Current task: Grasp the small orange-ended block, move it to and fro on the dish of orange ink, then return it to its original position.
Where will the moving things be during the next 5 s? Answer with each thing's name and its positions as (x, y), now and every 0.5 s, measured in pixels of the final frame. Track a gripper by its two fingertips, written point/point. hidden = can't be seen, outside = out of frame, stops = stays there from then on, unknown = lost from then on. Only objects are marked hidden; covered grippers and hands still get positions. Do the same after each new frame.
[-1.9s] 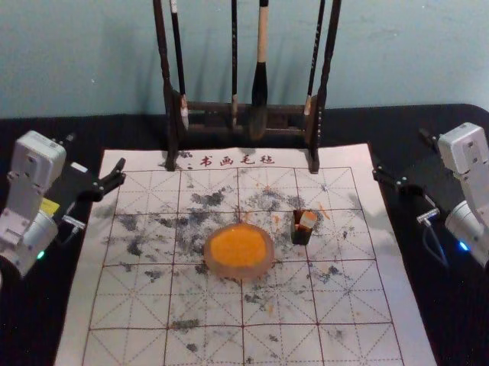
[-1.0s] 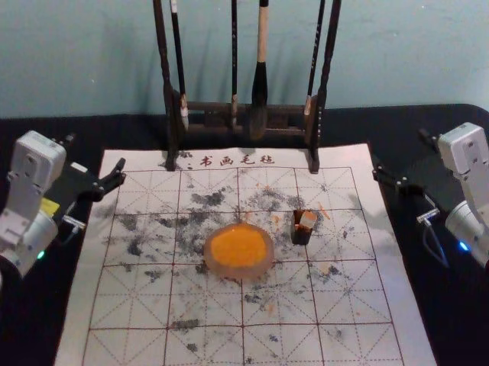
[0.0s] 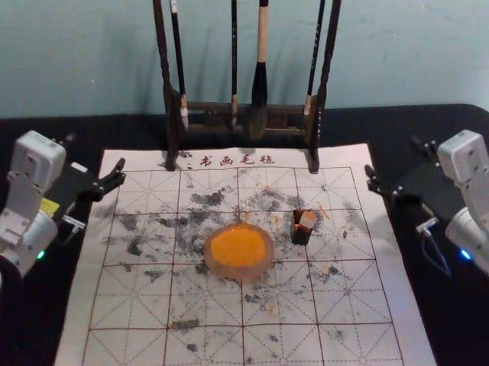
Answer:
small orange-ended block: (305, 226) (305, 226) (305, 226) (305, 226) (305, 226) (305, 226) (305, 226) (306, 225) (307, 223) (306, 217) (298, 195)
robot's right gripper: (368, 166)/(411, 139) (342, 217)/(375, 178) (313, 239)/(340, 196) (297, 238)/(322, 196) (288, 236)/(312, 196) (288, 231)/(313, 193) (289, 230)/(312, 194) (293, 221)/(306, 202) (300, 214)/(304, 209) (298, 207)/(301, 202) (295, 187)/(299, 182)

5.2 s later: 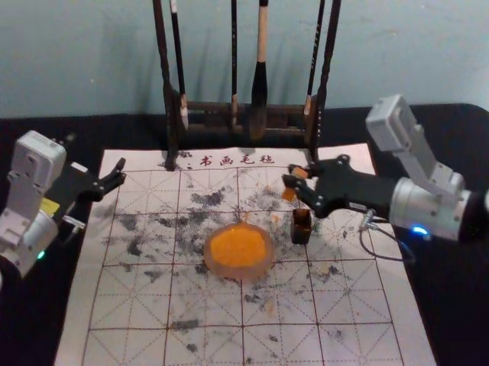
small orange-ended block: (294, 184) (253, 194) (242, 215) (240, 223) (242, 224) (246, 226) (253, 233) (246, 242) (233, 242) (234, 233) (240, 221)
robot's right gripper: (285, 174)/(288, 169) (243, 185)/(246, 179) (231, 211)/(234, 206) (229, 214)/(232, 209) (232, 215)/(234, 210) (236, 213)/(239, 208) (244, 223)/(246, 218) (238, 232)/(240, 227) (222, 235)/(224, 229) (219, 223)/(222, 217) (230, 213)/(233, 208)

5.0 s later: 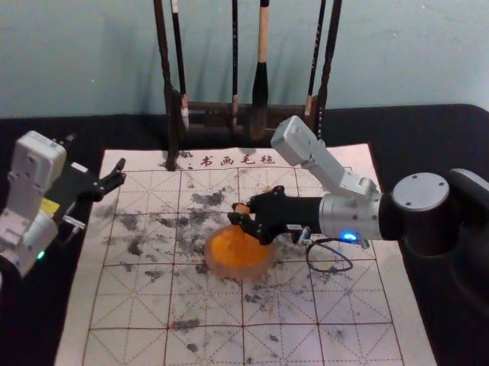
small orange-ended block: (240, 221) (254, 226) (249, 238) (235, 240) (229, 230) (243, 224) (253, 225) (254, 232) (253, 241) (240, 242) (233, 234)
robot's right gripper: (230, 213)/(233, 208) (244, 217)/(246, 212) (240, 230)/(243, 224) (224, 234)/(227, 229) (219, 223)/(222, 218) (233, 216)/(236, 211) (246, 216)/(249, 211) (247, 223)/(249, 217) (244, 234)/(246, 228) (230, 236)/(232, 231) (222, 226)/(224, 220)

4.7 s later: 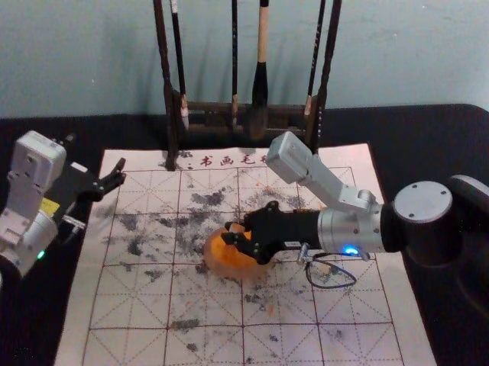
small orange-ended block: (234, 241) (232, 230) (241, 223) (247, 213) (273, 194) (297, 199) (316, 202) (309, 205) (307, 210) (303, 216) (303, 218)
robot's right gripper: (224, 233)/(226, 227) (223, 221)/(226, 216) (233, 215)/(236, 210) (239, 205)/(242, 200) (265, 184)/(269, 179) (306, 188)/(310, 183) (307, 193)/(311, 188) (301, 195)/(305, 190) (299, 201)/(303, 196) (295, 207)/(299, 202) (295, 208)/(298, 203)

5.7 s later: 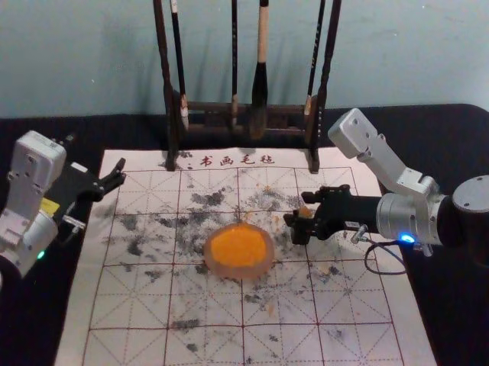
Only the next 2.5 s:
robot's right gripper: (287, 215)/(302, 196) (282, 223)/(308, 189) (292, 159)/(329, 128) (327, 171)/(370, 146) stops

